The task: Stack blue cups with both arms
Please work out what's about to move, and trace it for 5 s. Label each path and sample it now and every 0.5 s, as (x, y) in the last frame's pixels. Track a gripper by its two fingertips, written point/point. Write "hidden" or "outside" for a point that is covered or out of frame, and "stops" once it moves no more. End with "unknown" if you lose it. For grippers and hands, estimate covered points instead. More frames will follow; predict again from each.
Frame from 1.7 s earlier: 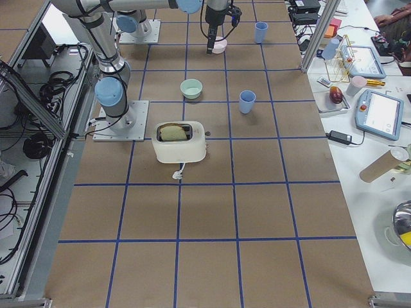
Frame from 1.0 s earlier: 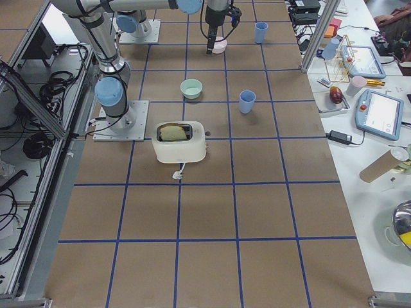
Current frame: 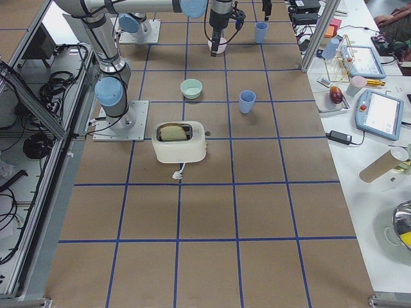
blue cup: (261, 33) (261, 33) (260, 33) (260, 34) (259, 35) (247, 50) hidden hidden hidden hidden hidden
blue cup: (247, 101) (247, 101) (247, 101) (247, 101) (247, 101) (247, 101) (247, 101) (247, 101) (246, 100) (246, 96) (246, 92)
robot's left gripper: (261, 11)/(264, 19) (264, 22)/(265, 30) (262, 28)/(263, 35) (262, 31)/(263, 32) (262, 30)/(262, 30) (252, 48)/(252, 48) (235, 57)/(235, 57) (230, 60)/(230, 60) (231, 47)/(233, 54) (225, 9)/(228, 18) outside
robot's right gripper: (215, 44)/(213, 56) (215, 45)/(213, 57) (215, 45)/(214, 57) (215, 46)/(214, 58) (215, 46)/(214, 58) (217, 49)/(215, 61) (229, 64)/(231, 78) (246, 85)/(252, 99) (250, 95)/(254, 109) (247, 99)/(251, 112) (246, 105)/(247, 108)

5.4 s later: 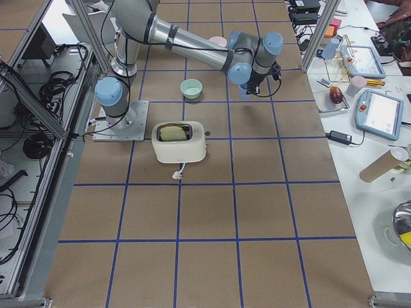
blue cup: (245, 89) (237, 62) (232, 51) (229, 48) (227, 46) (227, 48) (228, 49) (227, 53) stops
robot's right gripper: (247, 95)/(248, 96) (240, 62)/(240, 62) (227, 46)/(227, 47) (226, 47)/(226, 48) (228, 49)/(228, 49) (229, 48)/(229, 49) (229, 49)/(230, 50) (229, 47)/(230, 52) (236, 41)/(237, 52) (232, 44)/(234, 56) (218, 45)/(220, 57)

